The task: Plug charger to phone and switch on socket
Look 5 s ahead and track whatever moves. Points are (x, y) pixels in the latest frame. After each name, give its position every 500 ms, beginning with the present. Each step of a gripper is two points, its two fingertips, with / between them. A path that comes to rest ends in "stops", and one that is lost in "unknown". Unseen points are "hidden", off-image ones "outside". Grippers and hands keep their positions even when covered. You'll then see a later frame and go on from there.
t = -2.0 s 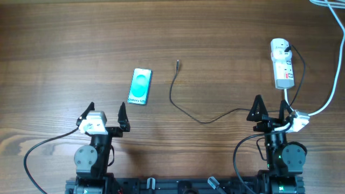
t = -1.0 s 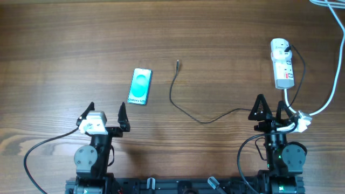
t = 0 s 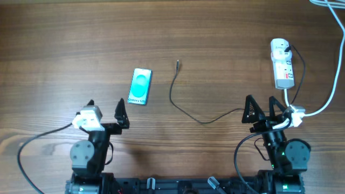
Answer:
robot's left gripper: (93, 100)/(121, 99) (96, 71)/(125, 69) (115, 65)/(143, 60) (122, 72)/(147, 69) (129, 81)/(153, 82) (129, 88)/(152, 88) (131, 88)/(153, 89) (134, 88)/(151, 88) (135, 89)/(150, 89) (134, 89)/(150, 89) (136, 80)/(151, 77)
robot's right gripper: (249, 96)/(270, 97) (239, 87)/(263, 86) (238, 81)/(264, 82) (233, 75)/(256, 79) stops

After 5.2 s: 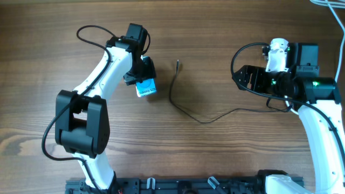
blue-screen smartphone: (143, 78) (148, 75) (153, 71) (155, 70) (155, 70) (155, 71) (154, 72) (154, 73) (153, 74) (151, 77) (160, 79)
robot's left gripper: (138, 81)/(152, 77) (143, 80)/(153, 69) (154, 75)/(156, 58) (155, 79)/(157, 61) (155, 78)/(157, 61) (155, 79)/(157, 61) (154, 80)/(156, 62) (153, 82)/(156, 65) (153, 83)/(155, 65) (149, 86)/(153, 70) (162, 88)/(168, 73)
robot's right gripper: (234, 76)/(258, 80) (234, 76)/(258, 80) (234, 76)/(258, 80) (234, 76)/(258, 80) (234, 76)/(258, 80) (234, 76)/(258, 80) (233, 76)/(257, 81) (233, 76)/(257, 80) (233, 75)/(256, 79) (203, 69)/(221, 70) (173, 80)/(184, 81)

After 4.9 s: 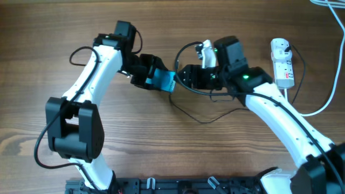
blue-screen smartphone: (160, 79) (160, 80) (160, 80) (163, 78) (172, 69) (191, 46) (176, 45) (165, 42) (164, 45) (164, 37) (127, 47)
robot's left gripper: (161, 88)/(167, 72) (162, 88)/(167, 73) (162, 88)/(167, 73) (162, 87)/(167, 71) (161, 86)/(171, 62) (157, 57)/(164, 35) (154, 52)/(158, 33) (155, 46)/(157, 34) (159, 40)/(159, 37) (159, 31)/(159, 30) (126, 41)/(126, 40)
robot's right gripper: (175, 78)/(188, 79) (169, 81)/(176, 83) (164, 84)/(166, 84) (164, 82)/(165, 83) (178, 71)/(178, 72) (193, 50)/(193, 50) (178, 44)/(178, 45) (161, 43)/(162, 44) (158, 45)/(158, 46) (155, 40)/(157, 51) (183, 45)/(197, 56)

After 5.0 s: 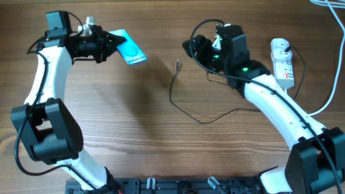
blue-screen smartphone: (127, 47) (123, 46) (119, 45) (115, 44) (115, 44) (115, 44) (125, 45) (126, 45) (125, 44) (125, 42) (125, 40)
black charger cable: (235, 109) (235, 109) (235, 109) (235, 109) (234, 111) (231, 113) (222, 110) (221, 109) stops
robot's left gripper: (126, 41)/(126, 40) (113, 37)/(113, 37) (113, 37)/(113, 37) (113, 37)/(113, 37) (113, 37)/(113, 37) (114, 36)/(114, 36) (126, 37)/(126, 36) (126, 37)/(126, 36) (125, 35)/(125, 35) (125, 32)/(125, 32) (127, 32)/(127, 31)
robot's right gripper: (183, 45)/(197, 56) (179, 51)/(189, 54) (173, 64)/(180, 65) (174, 67)/(179, 67) (169, 70)/(170, 70) (150, 83)/(150, 83) (136, 85)/(136, 85) (138, 77)/(138, 77) (137, 75)/(137, 75) stops

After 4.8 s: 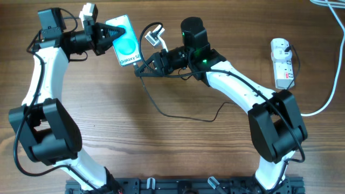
blue-screen smartphone: (124, 40) (126, 40) (126, 40) (121, 37) (123, 37) (125, 37) (126, 37) (129, 37) (131, 36) (132, 40) (135, 51)
robot's left gripper: (125, 32)/(125, 32) (127, 32)/(127, 32) (126, 31)/(126, 31) (121, 29)/(121, 29) (122, 29)/(122, 29) (126, 29)/(126, 28) (127, 29)/(127, 29) (129, 29)/(129, 29) (133, 28)/(133, 28) (133, 29)/(133, 28) (142, 56)/(143, 56)
robot's right gripper: (136, 74)/(136, 74) (136, 74)/(136, 74) (135, 71)/(135, 71) (137, 73)/(137, 73) (136, 71)/(136, 71) (136, 72)/(136, 72) (136, 71)/(136, 71) (136, 70)/(136, 70) (139, 68)/(139, 68) (142, 61)/(143, 64) (159, 45)/(162, 52)

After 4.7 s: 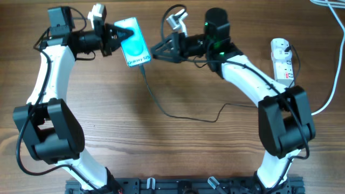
blue-screen smartphone: (133, 42) (137, 56) (142, 71) (145, 80) (148, 81) (154, 81) stops
black charger cable: (222, 108) (223, 111) (224, 114) stops
robot's left gripper: (133, 33)/(132, 33) (142, 62)/(142, 62) (143, 71)/(143, 71) (145, 74)/(146, 73) (142, 77)/(146, 73) (122, 67)/(131, 63) (90, 40)/(115, 33) stops
robot's right gripper: (151, 52)/(153, 56) (160, 50)/(168, 58) (183, 52)/(207, 50) (184, 54)/(208, 52) (184, 55)/(208, 53) (190, 55)/(214, 53) (313, 25)/(337, 42) (331, 52)/outside (305, 59)/(319, 72) (301, 63)/(301, 63) (291, 60)/(291, 60)

